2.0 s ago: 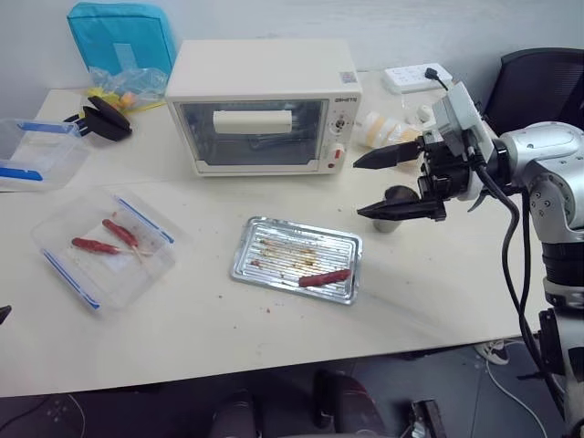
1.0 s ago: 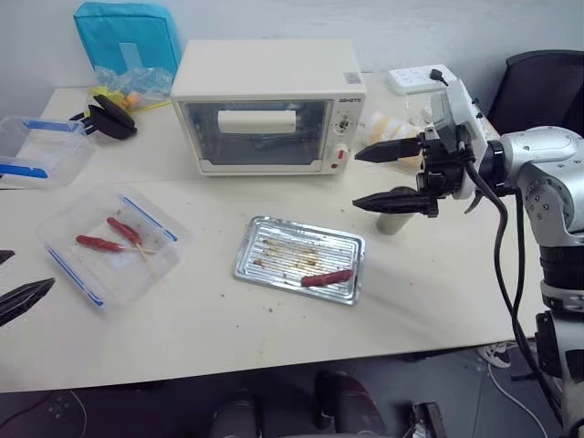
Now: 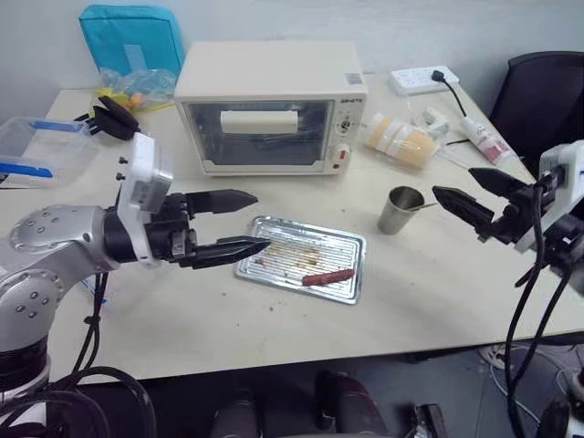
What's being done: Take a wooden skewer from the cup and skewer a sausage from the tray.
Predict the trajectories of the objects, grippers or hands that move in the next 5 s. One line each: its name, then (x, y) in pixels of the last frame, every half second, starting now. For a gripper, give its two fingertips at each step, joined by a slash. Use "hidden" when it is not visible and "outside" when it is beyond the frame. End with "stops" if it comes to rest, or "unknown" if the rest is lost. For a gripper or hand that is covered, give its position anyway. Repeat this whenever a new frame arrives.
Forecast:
wooden skewer: (413, 209) (417, 199) (421, 186) (441, 148) (368, 173) (341, 163) (338, 160) (339, 162) (287, 207) (263, 266) (263, 271)
left gripper: (258, 200)/(272, 242) (268, 200)/(280, 243) (270, 197)/(282, 239) (276, 193)/(286, 237) (293, 180)/(307, 225) (305, 170)/(324, 215) (312, 168)/(325, 199) (318, 172)/(322, 179) (254, 214)/(259, 221) (225, 269)/(228, 276) (229, 276)/(232, 283)
right gripper: (468, 170)/(433, 188) (458, 170)/(430, 182) (454, 157)/(438, 165) (469, 112)/(463, 117) (407, 124)/(400, 128) (386, 114)/(381, 119) (384, 111)/(380, 116) (383, 111)/(378, 116) (378, 189)/(371, 214) (347, 230)/(349, 276) (332, 252)/(336, 275)

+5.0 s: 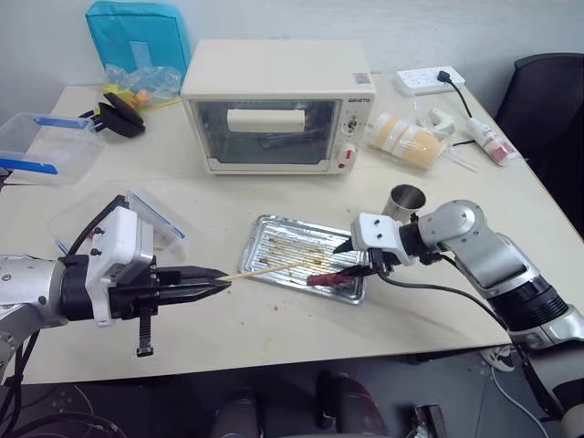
wooden skewer: (263, 271) (267, 258) (266, 252) (254, 265) (243, 283) (255, 273) (256, 267) (257, 262) stops
red sausage: (332, 277) (332, 277) (331, 277) (336, 271) (342, 262) (338, 263) (336, 262) (333, 260) (331, 259) stops
left gripper: (229, 276)/(232, 283) (232, 264)/(235, 271) (233, 257)/(236, 264) (223, 268)/(226, 276) (214, 283)/(216, 290) (225, 273)/(227, 280) (226, 267)/(228, 274) (226, 261)/(228, 269) (228, 259)/(230, 267) stops
right gripper: (332, 252)/(336, 275) (332, 265)/(337, 287) (331, 270)/(333, 283) (338, 265)/(339, 276) (347, 256)/(349, 267) (343, 258)/(345, 269) (341, 256)/(343, 267) (338, 254)/(340, 265) (336, 254)/(338, 265) stops

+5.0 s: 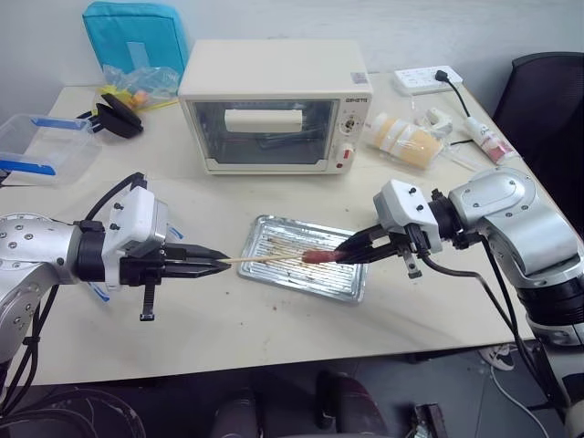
left gripper: (229, 257)/(232, 266) (224, 261)/(225, 268) (228, 254)/(230, 261) (224, 255)/(225, 262) (223, 254)/(224, 261) (223, 252)/(225, 260) stops

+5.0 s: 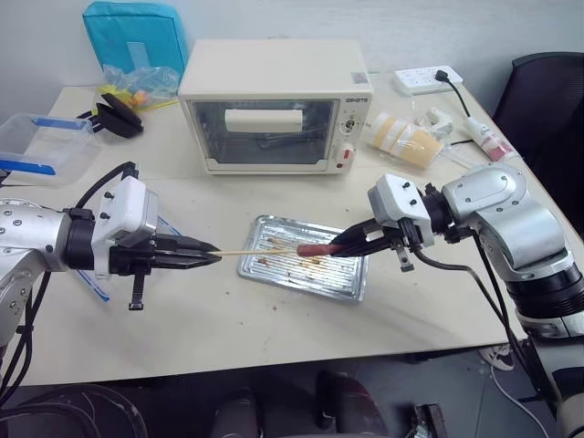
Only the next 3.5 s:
wooden skewer: (253, 253) (255, 251) (269, 237) (274, 248) (249, 235) (180, 198) (115, 237) (129, 244)
red sausage: (323, 250) (320, 249) (309, 240) (308, 251) (280, 229) (204, 170) (118, 208) (120, 226)
left gripper: (220, 250)/(222, 258) (224, 249)/(225, 257) (237, 233)/(239, 241) (243, 243)/(243, 251) (221, 237)/(224, 244) (160, 215)/(166, 219) (111, 252)/(118, 252) (76, 238)/(117, 234)
right gripper: (329, 243)/(330, 255) (325, 243)/(327, 255) (318, 233)/(319, 245) (308, 236)/(313, 257) (306, 216)/(313, 252) (321, 183)/(320, 219) (317, 177)/(314, 213) (327, 180)/(323, 216)

